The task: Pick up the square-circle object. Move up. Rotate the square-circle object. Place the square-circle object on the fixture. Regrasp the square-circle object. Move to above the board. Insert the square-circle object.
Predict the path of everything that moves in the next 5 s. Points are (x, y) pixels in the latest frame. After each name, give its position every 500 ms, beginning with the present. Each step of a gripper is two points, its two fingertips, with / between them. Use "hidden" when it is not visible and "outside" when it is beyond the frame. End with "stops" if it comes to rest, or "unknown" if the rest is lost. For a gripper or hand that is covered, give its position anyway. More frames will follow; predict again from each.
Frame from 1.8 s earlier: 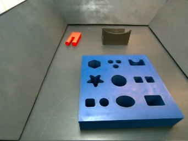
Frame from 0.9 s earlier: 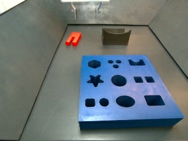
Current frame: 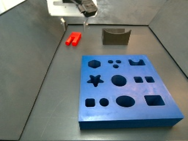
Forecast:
red square-circle peg: (74, 39) (74, 39) (74, 39) (73, 38) (72, 38) (71, 37) (70, 34) (74, 23) (81, 16) (85, 14) (88, 15)
gripper: (84, 32)/(67, 31) (80, 36)/(64, 35) (80, 42)/(64, 42) (80, 44)/(64, 43) (75, 43)/(68, 43) (73, 42)/(66, 42) (73, 39)/(66, 39) (76, 29)/(68, 29) (87, 18)/(80, 19) (87, 19)/(80, 18) (87, 20)/(81, 18)

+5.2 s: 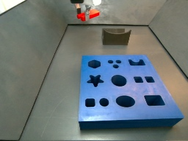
red square-circle peg: (89, 15) (90, 16) (90, 16) (90, 17) (90, 18) (88, 19) (85, 20) (82, 22) (82, 26) (82, 31) (83, 36)
gripper: (86, 20)/(82, 18) (85, 20)/(83, 18) (84, 20)/(84, 17) (83, 20)/(85, 17) (81, 20)/(86, 18) (81, 20)/(87, 18) (80, 19)/(88, 18) (80, 19)/(88, 19) (80, 28)/(87, 27) (81, 36)/(88, 36) (77, 33)/(92, 32)

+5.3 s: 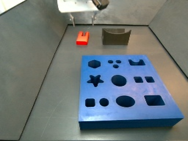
gripper: (76, 27)/(92, 26) (75, 16)/(92, 15) (76, 20)/(91, 17) (77, 21)/(89, 16) (79, 22)/(87, 16) (82, 22)/(85, 16) (85, 22)/(82, 16) (88, 21)/(79, 16) (90, 20)/(77, 17) (92, 19)/(76, 18) (92, 18)/(75, 19)

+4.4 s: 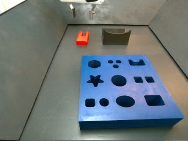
red square-circle peg: (83, 38) (83, 38) (83, 38) (83, 38) (83, 38) (82, 28) (81, 20) (81, 8) (82, 4) (90, 6) (98, 7)
gripper: (91, 19)/(76, 18) (92, 18)/(75, 19) (91, 25)/(75, 25) (91, 33)/(76, 34) (88, 36)/(81, 36) (87, 27)/(80, 27) (87, 18)/(80, 19) (87, 5)/(79, 5) (89, 3)/(81, 3) (97, 6)/(88, 6) (105, 7)/(95, 7)

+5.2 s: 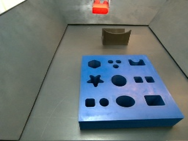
red square-circle peg: (100, 7) (110, 0) (115, 1) (118, 8) (117, 21) (117, 31) (117, 33) stops
gripper: (107, 7)/(97, 7) (113, 2)/(104, 3) (120, 2)/(111, 2) (120, 11)/(112, 11) (119, 27)/(112, 27) (119, 36)/(112, 36) (125, 33)/(108, 33) (127, 21)/(110, 20) (131, 10)/(111, 8) (135, 2)/outside (134, 1)/outside

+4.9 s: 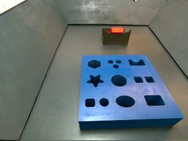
red square-circle peg: (117, 33) (117, 33) (117, 33) (117, 33) (117, 33) (117, 33) (117, 33) (117, 33) (117, 29) (118, 18) (120, 7)
gripper: (134, 1)/outside (133, 0)/outside outside outside outside (128, 4)/(108, 3) (126, 17)/(107, 17) (124, 29)/(107, 29) (120, 30)/(112, 30) (124, 17)/(115, 18) (127, 1)/(118, 2)

